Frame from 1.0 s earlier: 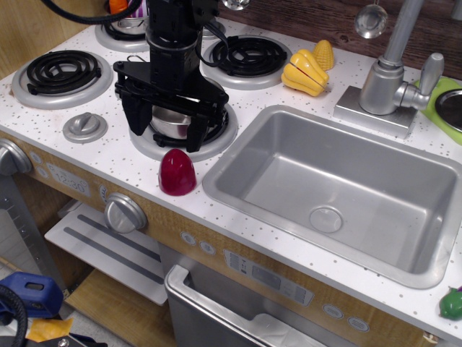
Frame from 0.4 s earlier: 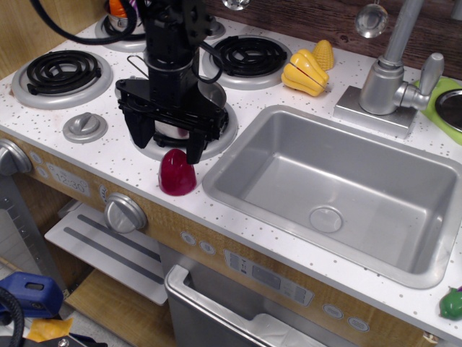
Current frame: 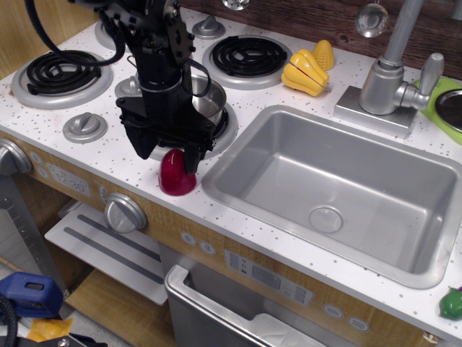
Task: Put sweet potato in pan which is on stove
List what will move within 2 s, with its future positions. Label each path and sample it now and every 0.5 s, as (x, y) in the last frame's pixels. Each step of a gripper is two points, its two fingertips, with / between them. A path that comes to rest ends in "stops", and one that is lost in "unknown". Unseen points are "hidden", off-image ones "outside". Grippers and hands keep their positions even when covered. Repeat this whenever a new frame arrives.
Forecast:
dark red toy sweet potato: (177, 173) (173, 172) (170, 173) (160, 112) (167, 80)
black robot gripper: (144, 158)/(191, 172) (147, 175)/(191, 185) (147, 181)/(186, 190) (137, 114)/(178, 133) (147, 82)/(183, 100)

